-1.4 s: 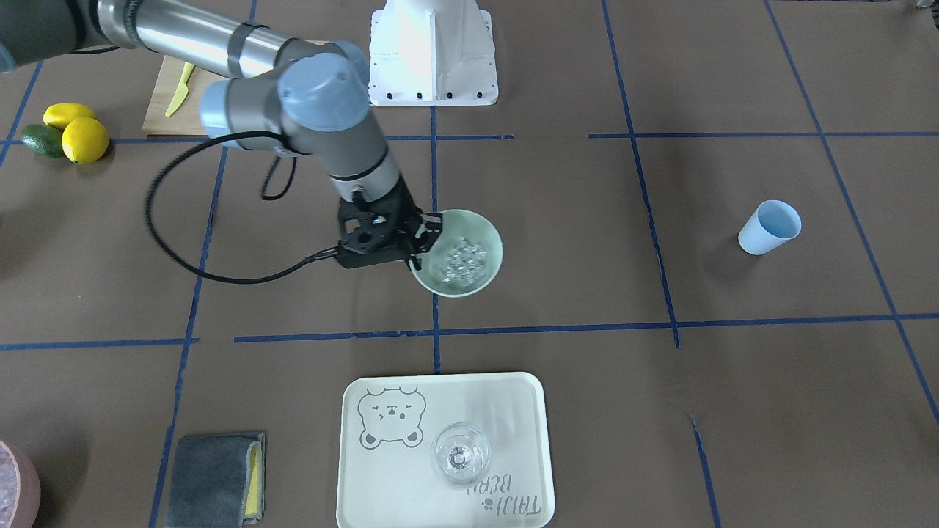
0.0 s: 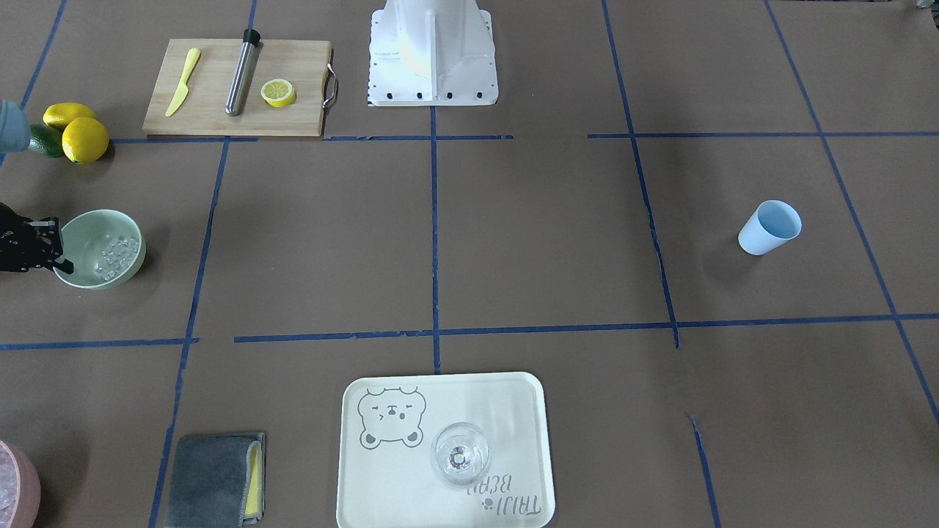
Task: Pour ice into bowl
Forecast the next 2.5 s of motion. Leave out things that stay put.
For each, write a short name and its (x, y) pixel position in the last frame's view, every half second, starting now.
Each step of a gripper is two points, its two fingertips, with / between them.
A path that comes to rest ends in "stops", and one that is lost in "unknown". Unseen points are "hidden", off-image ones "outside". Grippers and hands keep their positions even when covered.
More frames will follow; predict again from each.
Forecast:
robot's right gripper: (54, 273)/(52, 274) (42, 272)/(16, 284) outside outside outside outside

